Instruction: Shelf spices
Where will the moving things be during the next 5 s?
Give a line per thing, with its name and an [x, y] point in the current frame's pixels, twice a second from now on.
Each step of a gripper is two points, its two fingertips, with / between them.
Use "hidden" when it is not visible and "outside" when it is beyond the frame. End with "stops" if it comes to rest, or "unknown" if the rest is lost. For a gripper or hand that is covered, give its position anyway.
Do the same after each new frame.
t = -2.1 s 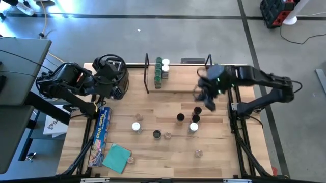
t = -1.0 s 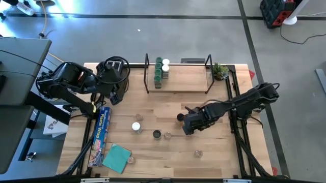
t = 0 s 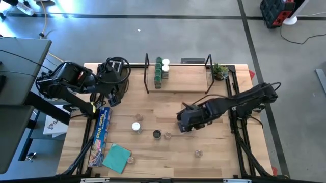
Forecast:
white-lidded spice jar: [187, 127] hidden hidden hidden [165, 77] [165, 78] [165, 79] hidden hidden hidden hidden
robot's right gripper: [185, 129]/[191, 127] [170, 92]/[176, 91] [166, 78]/[172, 77] [165, 79]/[171, 78] [162, 78]/[169, 77] [162, 78]/[169, 77] [163, 76]/[170, 75] [165, 90]/[167, 87] [167, 81]/[167, 81] [167, 83]/[167, 83] [164, 80]/[165, 80]

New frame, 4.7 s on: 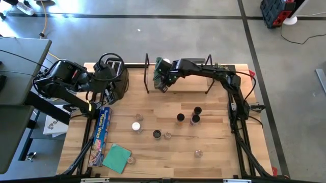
robot's left gripper: [122, 80]/[122, 82] [122, 83]/[122, 84] [121, 107]/[120, 109] [139, 123]/[136, 131] [138, 122]/[133, 132] [138, 123]/[133, 132] [138, 125]/[136, 132] [150, 112]/[149, 119] [170, 86]/[170, 92] [166, 80]/[166, 87] [166, 79]/[167, 86]
robot's right gripper: [166, 83]/[166, 83] [164, 83]/[164, 83] [174, 98]/[174, 98] [199, 81]/[199, 81] [233, 63]/[233, 63] [234, 63]/[234, 62] [231, 64]/[231, 64] stops

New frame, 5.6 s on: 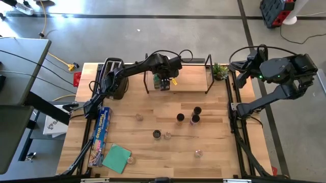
black-lidded orange spice jar: [180, 119] [180, 119] [180, 119] [180, 119] [180, 119] [180, 119] [178, 104] [176, 74] [177, 66] stops
robot's left gripper: [165, 74]/[166, 82] [167, 76]/[167, 84] [163, 63]/[166, 72] [154, 67]/[160, 76] [149, 83]/[155, 91] [143, 78]/[150, 87] [140, 74]/[145, 84] [129, 64]/[135, 74] [126, 59]/[134, 66] [126, 59]/[134, 66] [127, 61]/[135, 68]
robot's right gripper: [231, 64]/[231, 64] [231, 64]/[231, 64] [231, 64]/[231, 64] [211, 109]/[211, 107] [185, 121]/[183, 112] [180, 123]/[179, 113] [174, 116]/[175, 110] [179, 71]/[182, 67] [176, 68]/[178, 64] [173, 67]/[177, 63] [174, 65]/[178, 61]

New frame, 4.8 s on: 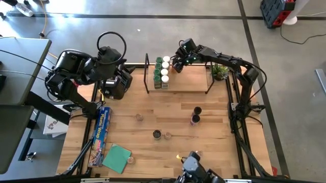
robot's left gripper: [127, 60]/[135, 67] [127, 62]/[135, 70] [127, 62]/[135, 70] [128, 62]/[135, 70] [128, 61]/[135, 71] [128, 68]/[132, 80] [120, 74]/[123, 85] stops
robot's right gripper: [173, 67]/[177, 62] [180, 69]/[183, 64] [177, 68]/[179, 66] [177, 68]/[179, 67] [185, 81]/[186, 78] [193, 126]/[191, 120] [199, 126]/[193, 116] [195, 121]/[191, 113] [190, 118]/[188, 112] [178, 115]/[177, 110] [178, 117]/[177, 107]

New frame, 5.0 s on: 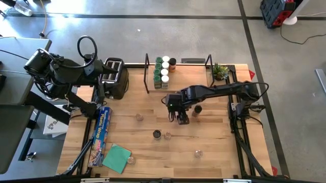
black-lidded purple spice jar: hidden hidden [172, 85] [173, 79] [174, 72] hidden hidden hidden [172, 72] stops
robot's right gripper: [178, 117]/[177, 107] [181, 118]/[181, 109] [178, 103]/[179, 98] [176, 73]/[180, 70] [170, 69]/[176, 66] [169, 70]/[173, 66] [171, 77]/[171, 77] [170, 74]/[170, 74] [185, 88]/[185, 88] [203, 110]/[206, 102] [194, 117]/[199, 108]

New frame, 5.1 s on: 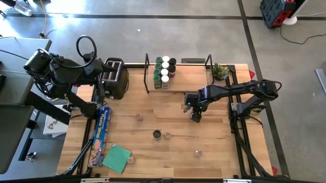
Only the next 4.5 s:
black-lidded glass spice jar: [157, 135] [157, 135] [157, 135] [157, 135] [157, 135] [157, 135] [157, 135] [157, 134] [159, 121] [166, 96]
robot's right gripper: [195, 117]/[199, 108] [189, 112]/[192, 107] [182, 85]/[187, 82] [171, 78]/[176, 75] [170, 76]/[176, 72] [162, 100]/[163, 91] [158, 138]/[154, 130] [158, 140]/[154, 130] [156, 135]/[153, 129] [166, 99]/[166, 92]

